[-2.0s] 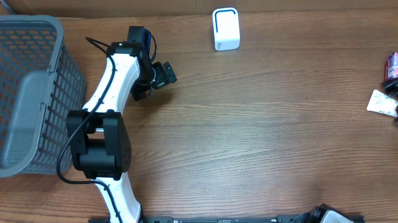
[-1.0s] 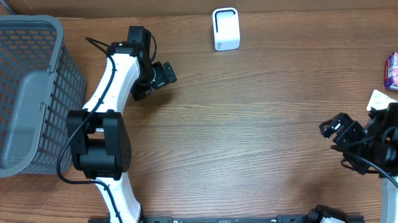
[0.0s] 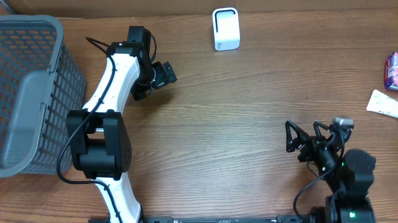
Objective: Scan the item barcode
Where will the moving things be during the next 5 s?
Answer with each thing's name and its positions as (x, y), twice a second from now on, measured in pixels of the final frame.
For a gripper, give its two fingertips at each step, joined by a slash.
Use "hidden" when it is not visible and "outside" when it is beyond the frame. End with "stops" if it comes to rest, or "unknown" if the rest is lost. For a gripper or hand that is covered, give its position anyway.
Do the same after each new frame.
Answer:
robot's left gripper: (147, 95)/(172, 82) (147, 95)/(172, 82) (147, 95)/(172, 82) (147, 95)/(172, 82) (147, 95)/(172, 82) (147, 95)/(172, 82) (147, 95)/(172, 82) (147, 95)/(172, 82) (146, 95)/(171, 82) (143, 93)/(169, 82) (147, 97)/(174, 94)
robot's right gripper: (287, 123)/(313, 123) (286, 132)/(313, 128) (290, 128)/(317, 123) (298, 124)/(327, 125) (299, 125)/(331, 124) stops

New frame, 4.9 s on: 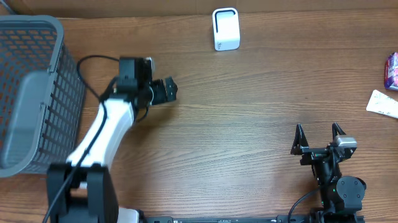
robot's left gripper: (147, 94)/(174, 89) (141, 113)/(171, 119) (136, 120)/(167, 128) (124, 127)/(156, 129) (114, 132)/(146, 129) stops

